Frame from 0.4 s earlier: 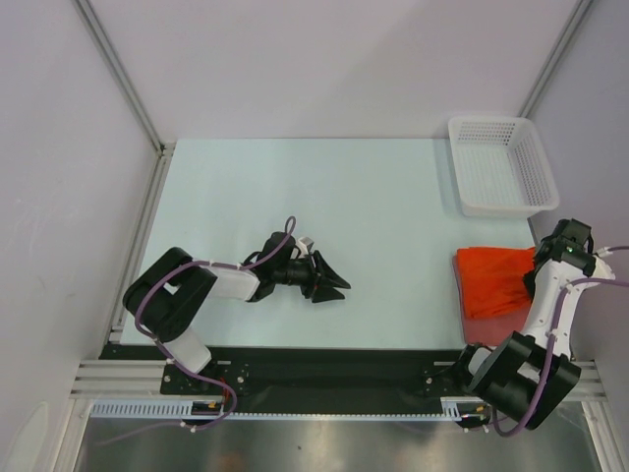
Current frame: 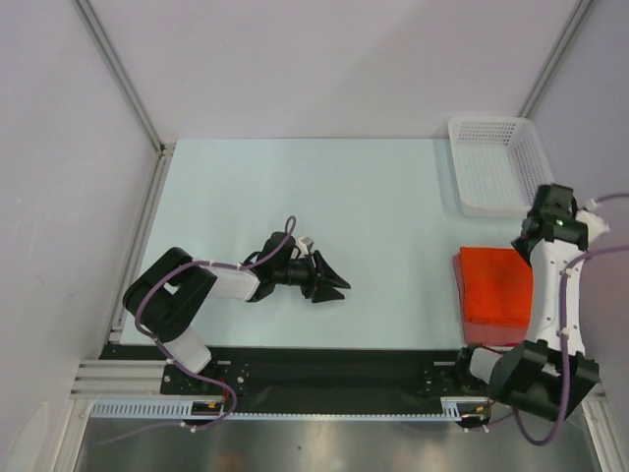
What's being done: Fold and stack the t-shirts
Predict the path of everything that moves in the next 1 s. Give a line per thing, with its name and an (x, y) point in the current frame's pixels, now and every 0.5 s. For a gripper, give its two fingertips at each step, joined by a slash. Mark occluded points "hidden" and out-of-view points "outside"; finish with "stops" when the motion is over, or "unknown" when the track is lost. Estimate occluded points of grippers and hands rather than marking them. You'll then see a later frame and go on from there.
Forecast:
robot's left gripper: (344, 295)/(349, 286) (333, 276)/(340, 271) (291, 270)/(291, 264)
robot's right gripper: (529, 257)/(546, 278) (400, 245)/(423, 257) (367, 289)/(376, 304)

